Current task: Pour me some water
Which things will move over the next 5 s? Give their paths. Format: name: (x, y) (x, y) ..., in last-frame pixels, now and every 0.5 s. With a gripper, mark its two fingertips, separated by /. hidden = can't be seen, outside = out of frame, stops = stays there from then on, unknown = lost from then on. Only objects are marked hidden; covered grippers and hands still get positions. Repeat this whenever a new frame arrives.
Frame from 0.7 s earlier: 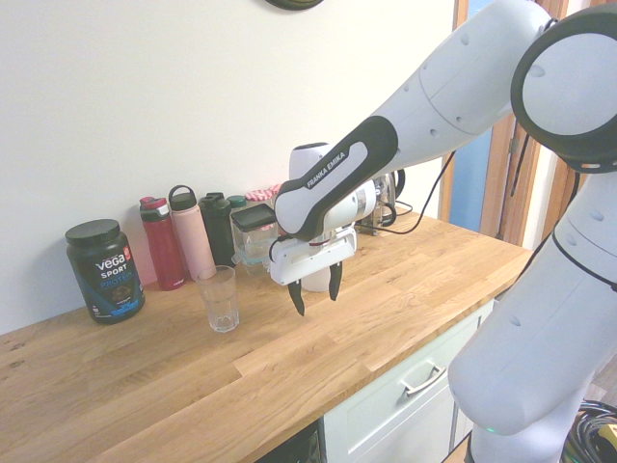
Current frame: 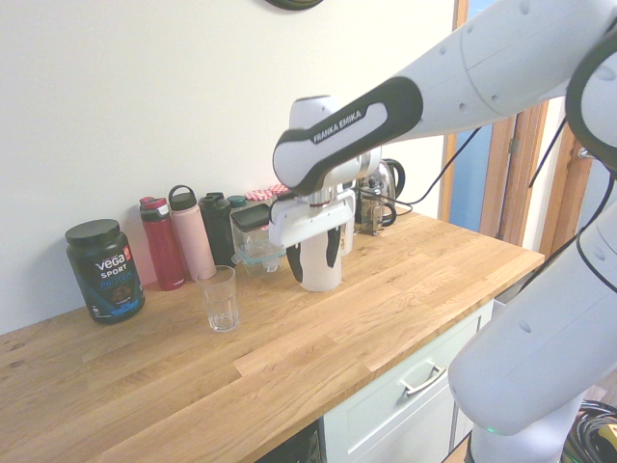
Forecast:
plastic pitcher with blue lid: (319, 240) (319, 240) (319, 240) (319, 240) (319, 240) (319, 240) (316, 241) (313, 239) (310, 233) (291, 227) (285, 239)
robot gripper: (300, 283)/(331, 267) (323, 231)/(349, 219) (338, 208)/(361, 196) (332, 223)/(354, 210) (331, 228)/(350, 215) (333, 227)/(346, 218) (335, 227)/(343, 221) (334, 225)/(341, 220) (332, 220)/(338, 215) (315, 209)/(321, 203) (308, 212)/(311, 205)

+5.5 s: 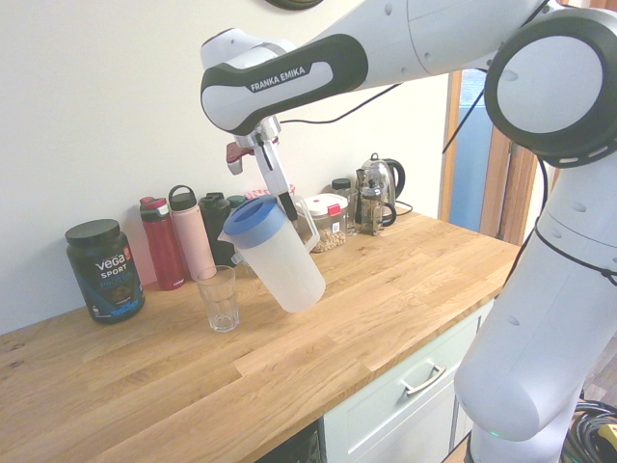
plastic pitcher with blue lid: (275, 253) (275, 254) (274, 254) (271, 253) (265, 254) (267, 224) (282, 210) (301, 217) (319, 229) (322, 240) (322, 240)
robot gripper: (293, 220)/(295, 213) (287, 221)/(289, 215) (281, 222)/(284, 216) (276, 222)/(279, 217) (271, 224)/(275, 218) (285, 195)/(287, 189) (309, 188)/(312, 182) (328, 199)/(332, 193) (345, 213)/(349, 207) (347, 223)/(352, 217) (345, 226)/(354, 215)

